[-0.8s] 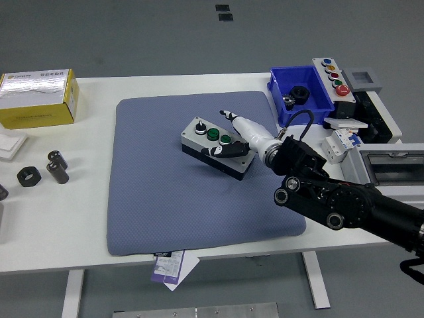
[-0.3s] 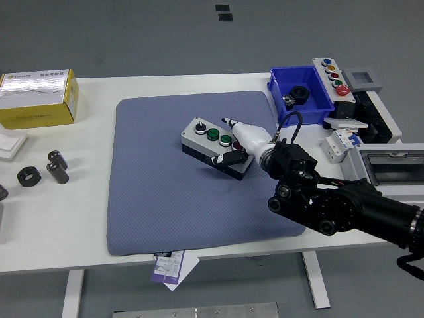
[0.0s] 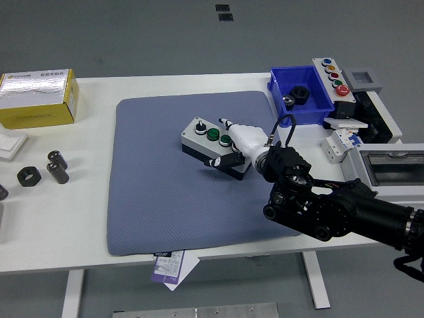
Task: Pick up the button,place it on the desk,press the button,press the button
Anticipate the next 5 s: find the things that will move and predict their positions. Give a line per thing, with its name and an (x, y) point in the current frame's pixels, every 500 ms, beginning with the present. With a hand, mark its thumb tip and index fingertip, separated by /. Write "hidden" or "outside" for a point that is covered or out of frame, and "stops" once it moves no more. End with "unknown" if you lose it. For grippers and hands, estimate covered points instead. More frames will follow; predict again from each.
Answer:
grey push-button control box: (218, 148) (216, 152) (206, 135) (194, 161) (190, 188) (199, 189) (203, 190) stops
white five-fingered robot hand: (205, 164)/(220, 121) (213, 165)/(221, 130) (205, 150)/(212, 111) (198, 177)/(193, 137) (197, 203)/(184, 162) (204, 204)/(191, 165) (205, 198)/(190, 161) (207, 164)/(197, 123) (250, 172)/(235, 144) (246, 177)/(232, 162) (243, 182)/(229, 176)

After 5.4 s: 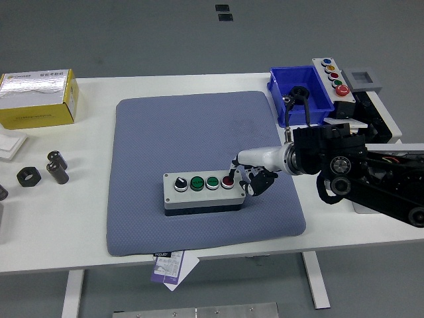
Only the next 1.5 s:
white five-fingered robot hand: (241, 184)/(230, 179) (235, 158)/(222, 151) (246, 125)/(241, 114) (269, 104)/(274, 92)

